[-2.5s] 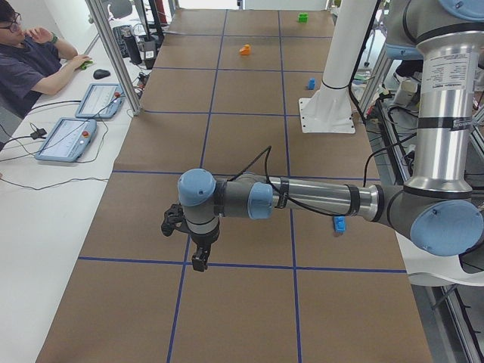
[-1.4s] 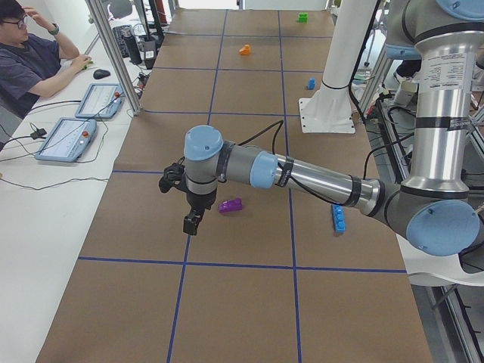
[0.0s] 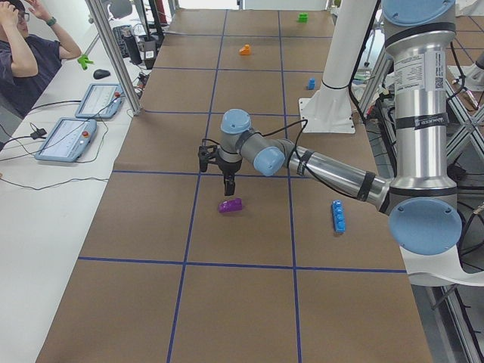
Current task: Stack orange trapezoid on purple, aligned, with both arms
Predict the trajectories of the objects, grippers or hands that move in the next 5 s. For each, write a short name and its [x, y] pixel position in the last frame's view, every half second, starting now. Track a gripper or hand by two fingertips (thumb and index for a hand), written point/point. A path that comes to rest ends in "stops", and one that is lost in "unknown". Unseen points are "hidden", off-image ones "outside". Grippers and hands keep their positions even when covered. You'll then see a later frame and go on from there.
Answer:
purple trapezoid block: [230, 206] [230, 206] [230, 206] [231, 202] [233, 196] [229, 170] [224, 142] [219, 113] [220, 110] stops
robot's left gripper: [228, 195]/[226, 175] [231, 207]/[230, 189] [231, 210]/[230, 192] [231, 211]/[231, 199] [233, 203]/[233, 196] [227, 161]/[227, 156] [219, 128]/[222, 123] [218, 113]/[220, 109] [220, 112]/[222, 108] [222, 111]/[225, 107] [221, 111]/[228, 104]

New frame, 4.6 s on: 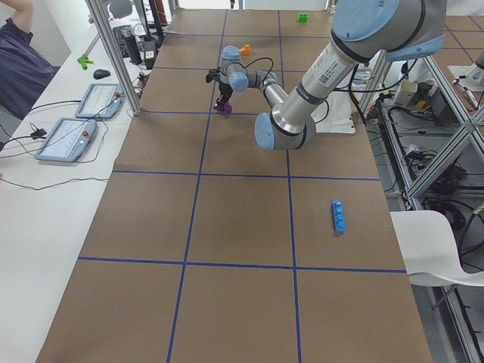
orange trapezoid block: [245, 50] [245, 50] [245, 50] [245, 50] [245, 50] [245, 50] [245, 50] [244, 50] [236, 47] [230, 54] [228, 68]
hand (with wristwatch) on the left: outside outside outside outside outside [9, 15]/[2, 8] [14, 18]/[8, 12] [23, 22]/[17, 17] [23, 15]/[16, 8] stops
hand (bare wrist) on the right: outside outside outside outside outside [6, 20]/[2, 14] [31, 37]/[30, 34] [69, 62]/[74, 66] stops
robot's left gripper: [222, 110]/[225, 106] [220, 110]/[228, 101] [212, 105]/[221, 95] [210, 99]/[218, 88] [207, 108]/[216, 96] [207, 112]/[216, 101] [208, 114]/[217, 103] [209, 117]/[218, 105] [206, 124]/[216, 113] [191, 146]/[204, 134] [185, 167]/[200, 154]
robot's right gripper: [233, 9]/[234, 5] [232, 10]/[233, 5] [231, 19]/[233, 13] [238, 33]/[238, 27] [244, 46]/[244, 39] [247, 54]/[247, 47] [247, 55]/[247, 49] [246, 53]/[246, 50] [239, 48]/[239, 46] [229, 65]/[231, 62] [229, 90]/[232, 87]

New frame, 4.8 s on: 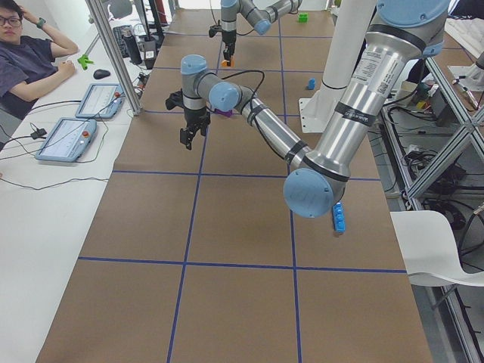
orange trapezoid block: [228, 63] [227, 75] [227, 87] [227, 99] [227, 99] stops
hand (with wristwatch) on the left: [20, 14]/[14, 9] outside outside outside outside [17, 27]/[11, 21] [17, 28]/[11, 22] stops
robot's left gripper: [186, 161]/[201, 149] [185, 170]/[200, 157] [185, 172]/[200, 159] stops
robot's right gripper: [228, 80]/[231, 77] [228, 99]/[232, 96] [226, 104]/[230, 101] [225, 105]/[229, 101] [223, 108]/[227, 105] stops

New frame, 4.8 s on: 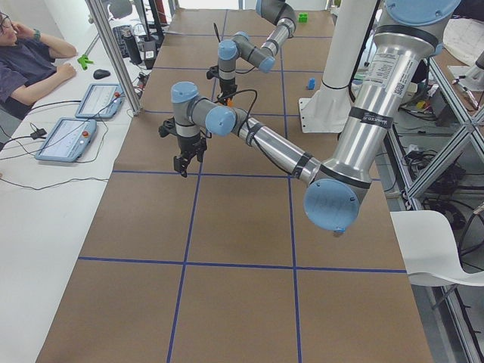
robot's left gripper: [185, 176]/[200, 163] [185, 176]/[200, 163] [185, 177]/[200, 164] [185, 178]/[199, 165] [184, 180]/[199, 166] [184, 180]/[198, 166] [183, 180]/[198, 166] [180, 200]/[196, 185] [184, 222]/[200, 203] [192, 243]/[206, 220] [197, 257]/[208, 232]
robot's right gripper: [226, 109]/[229, 105] [226, 109]/[229, 106] [226, 110]/[229, 106] [226, 111]/[229, 107] [226, 112]/[229, 108] [226, 113]/[230, 109] [219, 109]/[227, 100] [213, 83]/[219, 75] [215, 49]/[217, 41] [223, 24]/[223, 17] [229, 17]/[230, 10]

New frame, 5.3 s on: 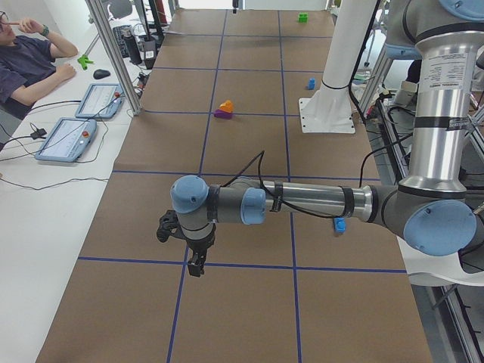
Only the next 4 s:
hand (with wristwatch) on the left: [21, 28]/[5, 23] [20, 32]/[10, 28] [20, 35]/[15, 33] [20, 33]/[16, 30] [20, 32]/[14, 27] [20, 31]/[13, 25] [21, 30]/[11, 22] stops
robot's right gripper: [235, 14]/[237, 9] [241, 13]/[243, 9] [244, 13]/[245, 7] [244, 9]/[245, 4] stops

